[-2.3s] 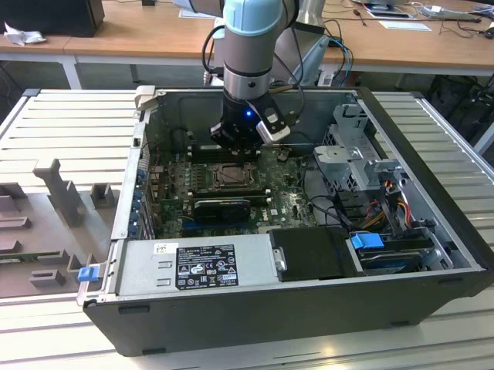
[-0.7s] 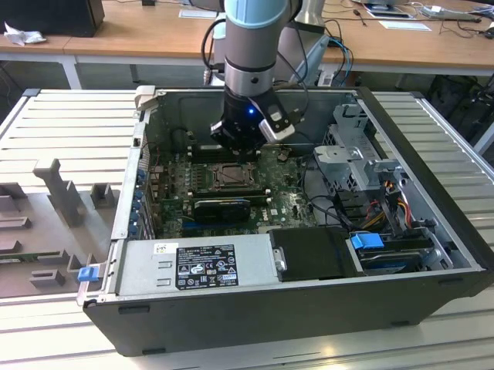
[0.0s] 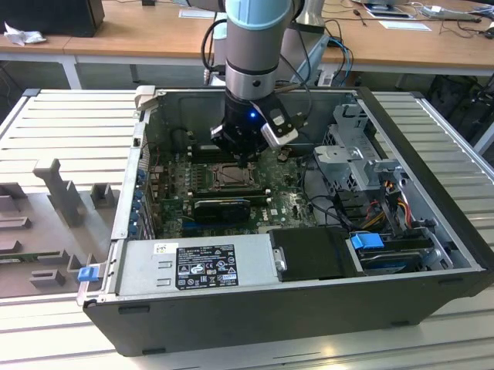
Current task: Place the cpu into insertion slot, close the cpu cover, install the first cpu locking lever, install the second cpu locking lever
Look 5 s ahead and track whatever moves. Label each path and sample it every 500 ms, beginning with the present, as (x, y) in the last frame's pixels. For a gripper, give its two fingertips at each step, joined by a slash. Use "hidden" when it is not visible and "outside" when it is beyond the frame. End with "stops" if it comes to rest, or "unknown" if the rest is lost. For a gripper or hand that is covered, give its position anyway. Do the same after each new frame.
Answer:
gripper: (243, 166)/(242, 166) (243, 164)/(243, 164) (244, 170)/(244, 170) (241, 175)/(241, 175) (241, 179)/(241, 179) (238, 179)/(237, 179) (230, 180)/(230, 180) (226, 182)/(226, 182) (226, 185)/(225, 185) (224, 187)/(223, 187) (220, 185)/(219, 186)

